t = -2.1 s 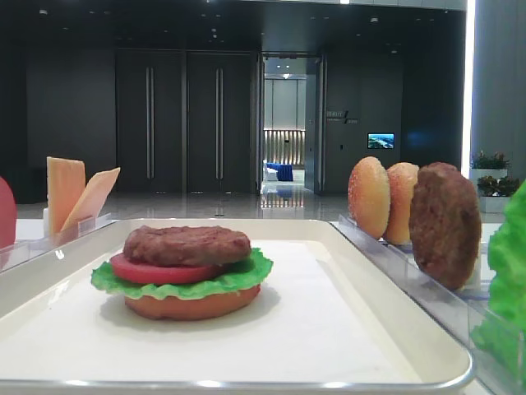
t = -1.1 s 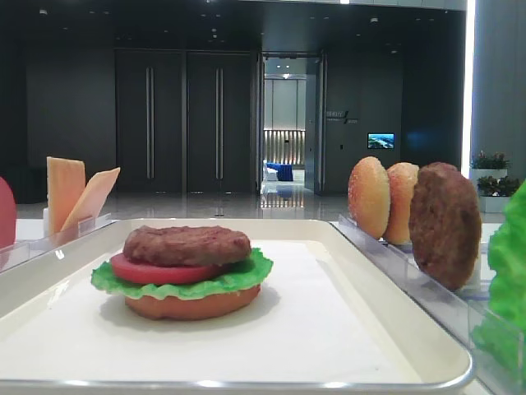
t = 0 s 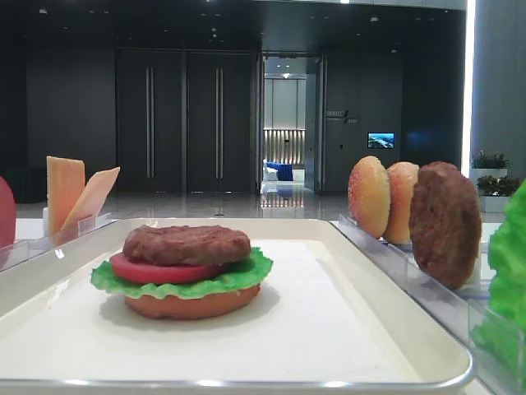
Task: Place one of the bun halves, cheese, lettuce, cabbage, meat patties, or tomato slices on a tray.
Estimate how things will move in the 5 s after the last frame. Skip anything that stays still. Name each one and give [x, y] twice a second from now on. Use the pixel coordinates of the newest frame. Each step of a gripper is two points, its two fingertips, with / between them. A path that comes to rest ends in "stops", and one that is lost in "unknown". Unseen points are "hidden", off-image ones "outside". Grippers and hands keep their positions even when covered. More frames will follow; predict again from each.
orange cheese slice: [87, 206] [87, 206] [87, 206] [87, 206] [88, 204] [88, 182] [66, 105] [37, 72] [87, 62] [180, 69] [192, 129]
robot's left gripper: outside [15, 101]/[59, 101] [85, 117]/[130, 116] [93, 151]/[139, 151] [88, 200]/[120, 203] [114, 153]/[117, 153] [115, 67]/[118, 66] [6, 48]/[10, 46] [85, 37]/[89, 35] [170, 60]/[173, 57] [184, 128]/[187, 125]

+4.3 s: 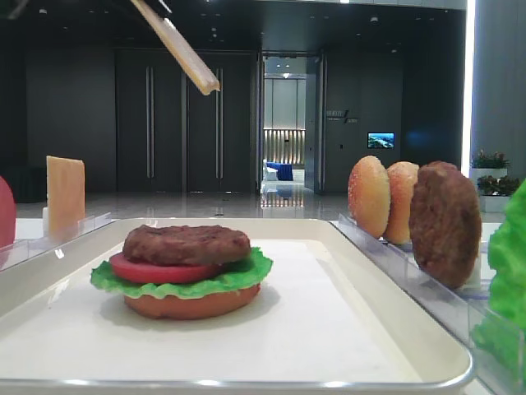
orange cheese slice: [175, 43] [187, 103] [199, 163] [200, 186] [189, 194] [172, 214] [165, 232] stops
robot's left gripper: [167, 30]/[170, 26] [171, 112]/[174, 109] [198, 157]/[201, 154] [207, 169]/[210, 166] [194, 180]/[198, 177] [120, 220]/[186, 169] [45, 111]/[114, 68] outside outside outside outside

